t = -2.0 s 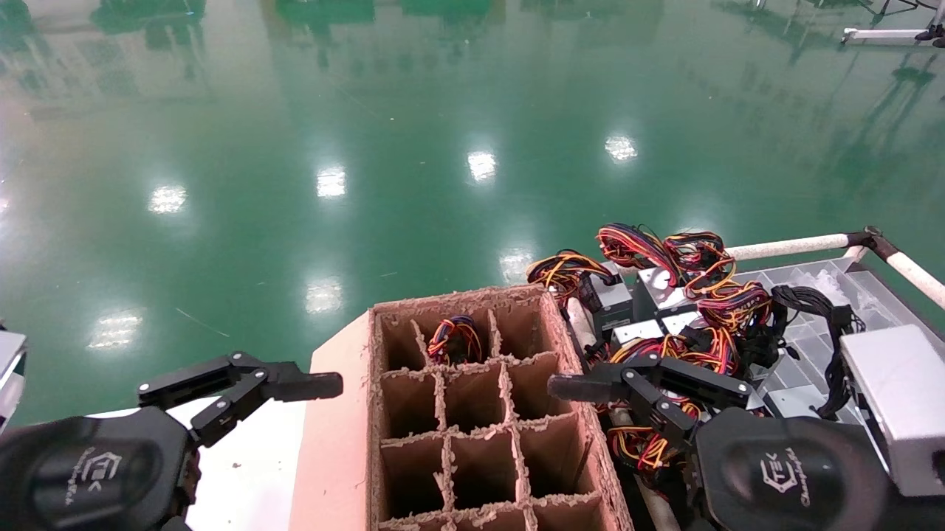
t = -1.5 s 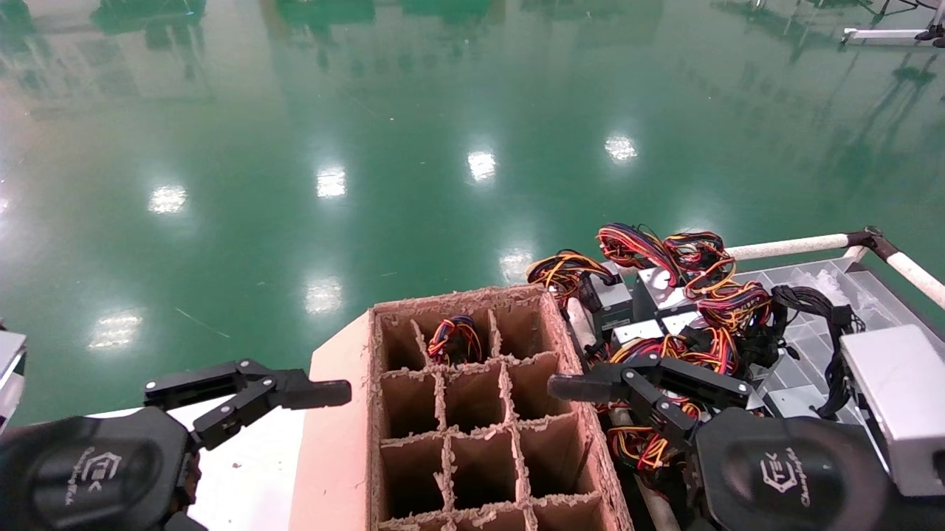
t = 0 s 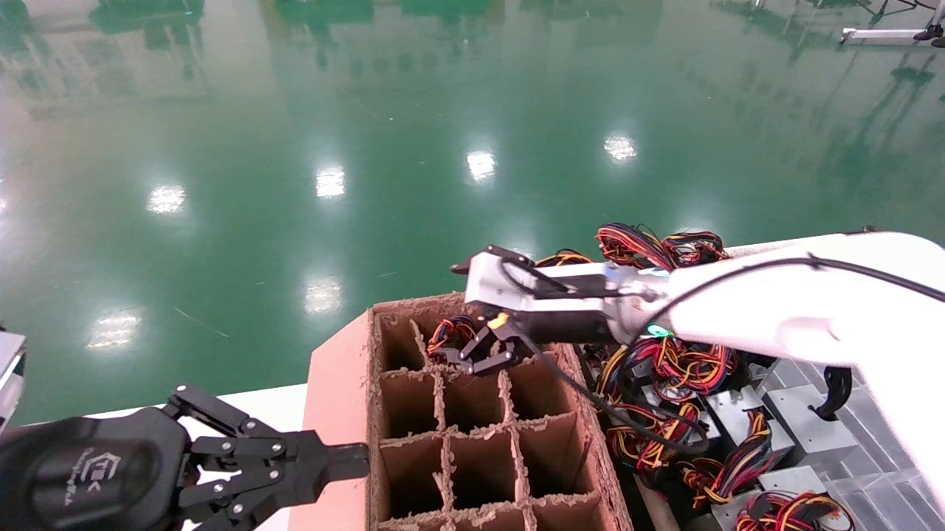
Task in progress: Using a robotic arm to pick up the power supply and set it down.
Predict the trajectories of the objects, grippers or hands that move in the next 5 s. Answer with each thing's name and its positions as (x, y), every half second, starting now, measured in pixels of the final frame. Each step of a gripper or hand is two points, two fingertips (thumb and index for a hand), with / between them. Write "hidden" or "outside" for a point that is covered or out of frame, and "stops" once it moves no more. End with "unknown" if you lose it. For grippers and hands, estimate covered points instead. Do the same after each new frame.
grey power supply with coloured cables: (458, 358) (458, 358) (458, 358) (457, 356) (454, 343) (451, 330) (462, 243) (686, 173) (815, 208) (921, 268) (927, 440)
hand on the left: outside outside (152, 221)/(141, 238) (418, 80)/(387, 97) outside outside outside outside outside outside outside
robot's left gripper: (367, 460)/(367, 452) (367, 460)/(367, 452) (366, 473)/(366, 440) (358, 509)/(358, 412) outside/(344, 391) outside/(338, 385) stops
robot's right gripper: (445, 346)/(455, 285) (452, 340)/(452, 281) (460, 344)/(455, 293) (452, 336)/(449, 307) (451, 323)/(450, 314) (446, 277)/(446, 273) (490, 150)/(491, 146) (713, 64)/(715, 60) outside outside outside

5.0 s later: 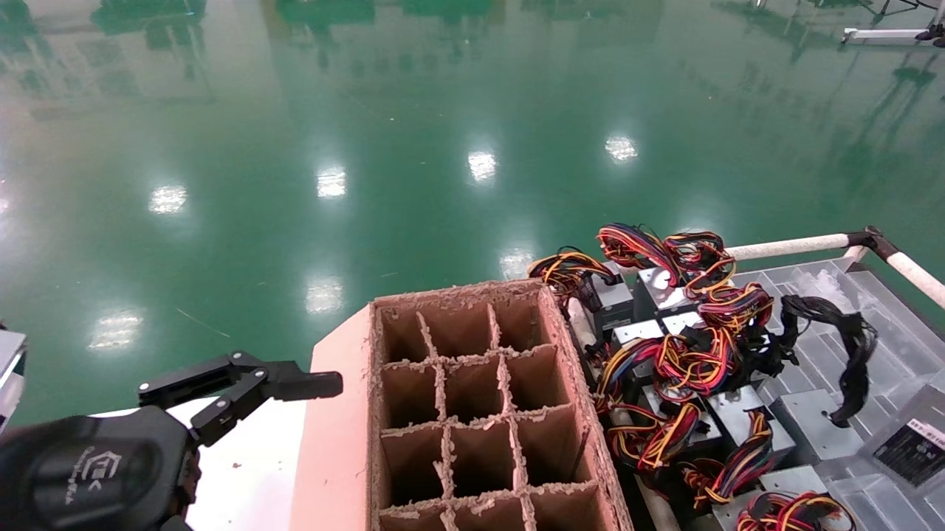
grey power supply with coloured cables: (927, 440) (918, 462) (912, 448) (926, 469) (939, 490) (908, 468) (902, 484) (902, 508) (909, 513) (916, 517) (897, 523)

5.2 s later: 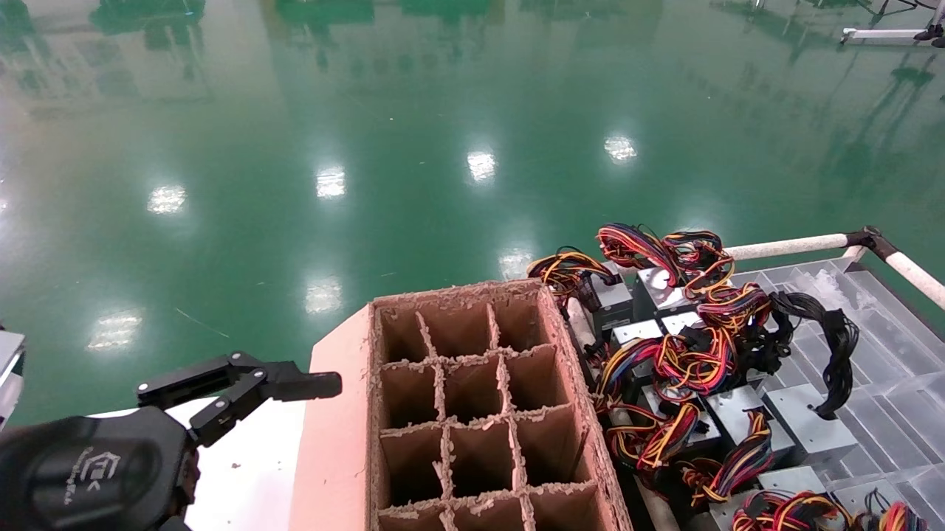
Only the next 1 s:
robot's right gripper: outside (941, 476)/(944, 427) (807, 478)/(803, 393)

